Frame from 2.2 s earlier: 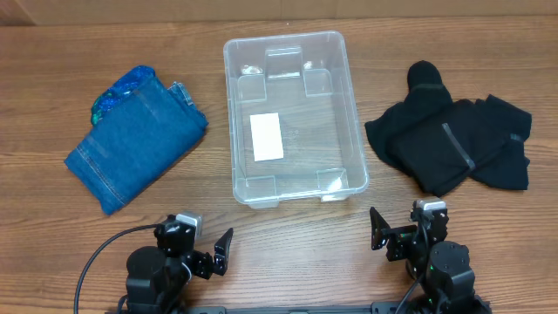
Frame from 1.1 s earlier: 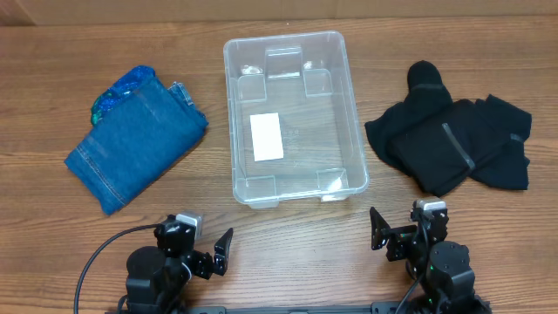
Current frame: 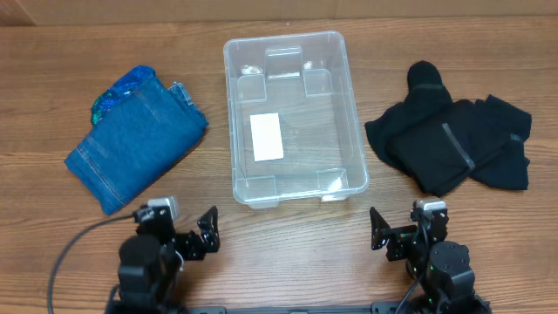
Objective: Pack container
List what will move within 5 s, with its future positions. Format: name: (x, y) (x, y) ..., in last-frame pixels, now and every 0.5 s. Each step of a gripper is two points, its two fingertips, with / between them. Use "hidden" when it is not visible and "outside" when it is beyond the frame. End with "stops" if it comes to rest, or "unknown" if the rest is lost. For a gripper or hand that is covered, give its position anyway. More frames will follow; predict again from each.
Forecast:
folded blue jeans: (137, 143) (137, 143) (137, 143) (137, 143) (137, 143) (139, 142) (151, 136) (151, 137) (131, 128) (200, 108) (269, 88)
blue sequined garment: (133, 118) (133, 118) (133, 118) (133, 118) (133, 118) (135, 117) (145, 112) (146, 118) (112, 127) stops
robot's left gripper: (174, 212)/(215, 209) (126, 160)/(171, 151) (89, 184)/(126, 168) (93, 187)/(125, 167) (76, 196)/(105, 172) (90, 192)/(114, 169) (123, 160)/(124, 159) (122, 157)/(123, 156) (94, 137)/(96, 135) (91, 90)/(91, 89) (251, 95)/(252, 92)

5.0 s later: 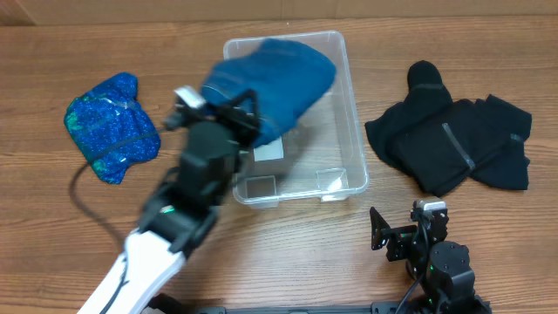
folded blue jeans: (269, 88) (280, 93) (282, 127) stops
robot's left gripper: (251, 95)/(252, 92) (269, 85)/(270, 83) (299, 86)/(312, 56) (225, 132)/(276, 132) (161, 175)/(220, 186) (152, 185)/(211, 195) (139, 201)/(194, 199) (144, 203)/(192, 199) (151, 198)/(196, 194) stops

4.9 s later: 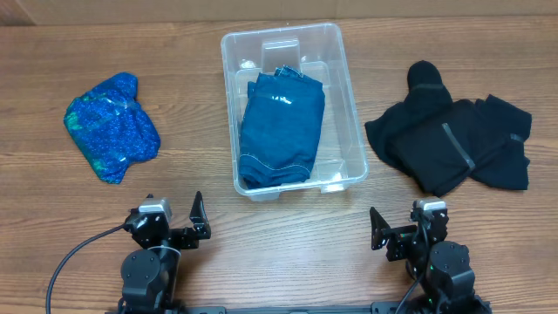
robot's right gripper: (373, 210)/(415, 204) (373, 210)/(415, 204) (373, 210)/(415, 204) (373, 210)/(415, 204) (373, 210)/(415, 204) (374, 204)/(415, 200) (383, 196)/(417, 204) (390, 188)/(428, 198) (372, 148)/(418, 152) (472, 149)/(506, 178) (457, 151)/(483, 178)

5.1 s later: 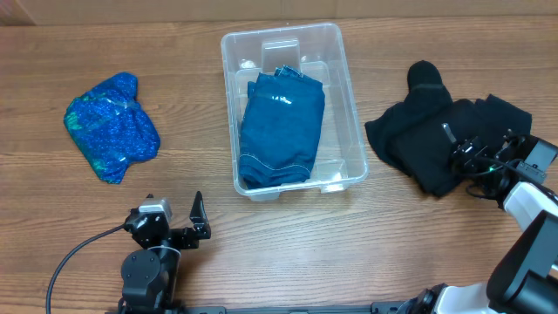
folded black garment with grey band: (450, 147) (444, 144) (438, 138) (437, 137) (439, 140) (429, 112) (418, 84) (407, 56) (316, 61) (289, 72) (287, 80)
robot's right gripper: (455, 146)/(480, 172) (446, 139)/(464, 162) (445, 132)/(463, 155) (449, 124)/(470, 149) (435, 141)/(459, 168) (420, 152)/(427, 160) (452, 136)/(454, 138) (400, 59)/(402, 61) (281, 52)/(283, 55) (266, 59)/(282, 77) (276, 80)/(305, 113)

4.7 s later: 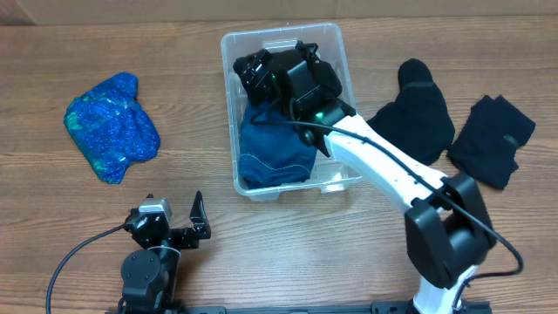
blue sequined garment: (112, 127) (112, 127) (112, 127) (112, 127) (112, 127) (112, 127) (112, 127) (112, 127) (112, 127) (130, 118) (158, 87)
robot's left gripper: (154, 196)/(199, 193) (154, 196)/(199, 193) (152, 196)/(197, 193) (158, 197)/(200, 192) (125, 199)/(169, 178) (73, 188)/(109, 161) (75, 169)/(108, 148) (73, 172)/(100, 146) (87, 151)/(111, 131) (116, 133)/(116, 133) (96, 72)/(97, 72)
robot's right gripper: (252, 61)/(280, 87) (328, 92)/(361, 125) (398, 145)/(450, 151) (396, 151)/(447, 155) stops

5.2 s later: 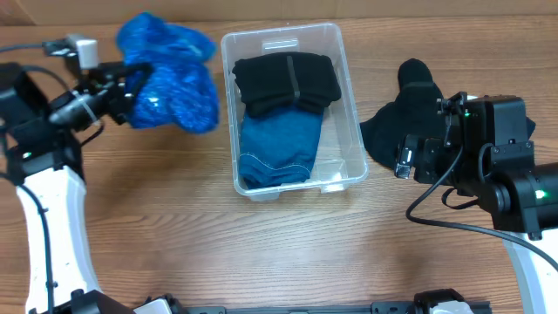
blue sequined garment: (169, 75) (293, 120) (290, 125) (290, 133) (290, 140) stops
robot's left gripper: (150, 65)/(150, 66) (277, 101)/(277, 102) (283, 107)/(283, 108) (283, 102)/(280, 112) (257, 84)/(255, 79) (255, 56)/(254, 99) (198, 35)/(215, 59) (216, 55)/(254, 97) (258, 111)/(280, 142) (266, 137)/(266, 137) (250, 109)/(252, 111)

